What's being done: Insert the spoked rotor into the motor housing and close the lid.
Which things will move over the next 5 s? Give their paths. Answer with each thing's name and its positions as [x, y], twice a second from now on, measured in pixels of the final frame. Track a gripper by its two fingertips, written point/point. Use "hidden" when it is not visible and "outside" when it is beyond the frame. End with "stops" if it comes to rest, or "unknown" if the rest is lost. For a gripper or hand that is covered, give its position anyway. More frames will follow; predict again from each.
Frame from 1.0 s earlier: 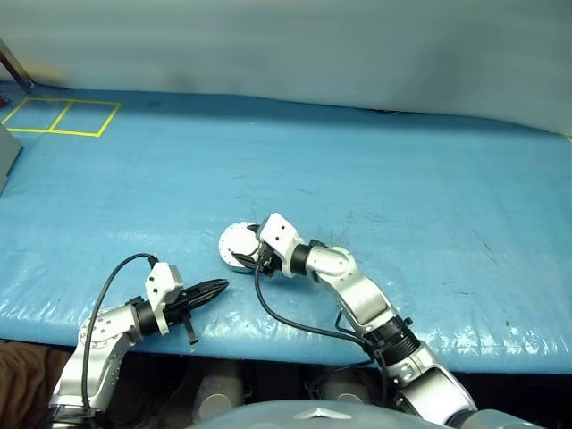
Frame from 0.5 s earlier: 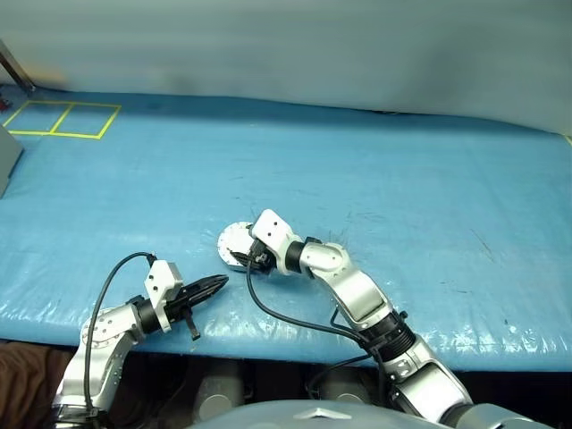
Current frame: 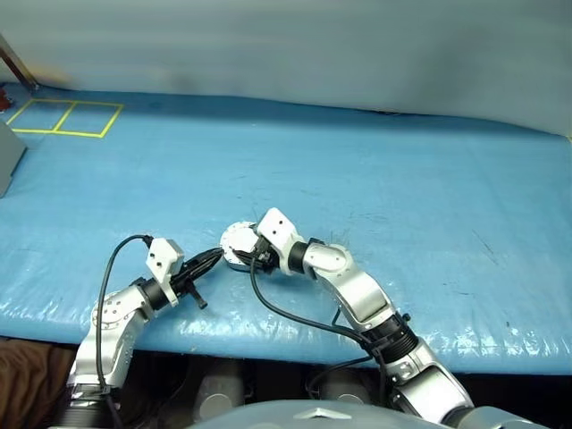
round silver motor housing with lid: [244, 247] [248, 246] [250, 247] [250, 247] [250, 247] [250, 247] [250, 246] [265, 228] [268, 215] [255, 219] [242, 223]
left gripper: [222, 248]/[223, 251] [228, 243]/[230, 246] [231, 244]/[232, 247] [231, 245]/[232, 248] [231, 247]/[233, 249] [233, 250]/[233, 254] [234, 251]/[234, 255] [227, 239]/[234, 241] [230, 232]/[239, 229] [234, 227]/[243, 220] [238, 223]/[246, 212]
right gripper: [250, 227]/[232, 250] [254, 227]/[235, 250] [257, 228]/[237, 256] [270, 220]/[246, 240] [271, 243]/[266, 240] [270, 250]/[266, 247] [271, 248]/[268, 244] [286, 234]/[284, 227] [290, 223]/[287, 213] [280, 226]/[276, 217] [270, 230]/[265, 221]

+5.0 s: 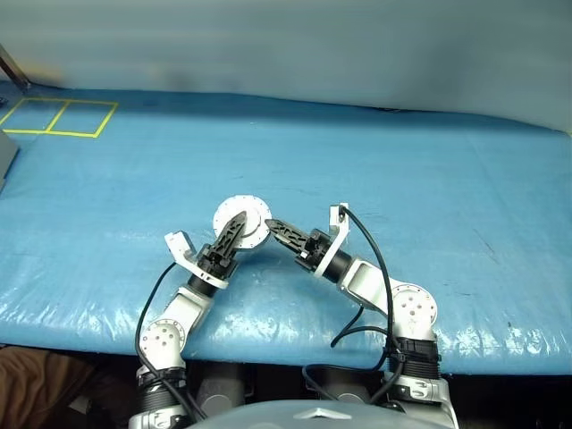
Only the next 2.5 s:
round silver motor housing with lid: [242, 223] [234, 217] [222, 209] [214, 196] stops
left gripper: [238, 223]/[246, 212] [231, 218]/[237, 206] [220, 210]/[224, 197] [204, 197]/[211, 184] [181, 199]/[198, 185] [158, 202]/[184, 186]
right gripper: [270, 230]/[265, 221] [276, 226]/[271, 218] [283, 222]/[278, 214] [294, 219]/[287, 213] [303, 216]/[291, 213] [312, 212]/[295, 212]

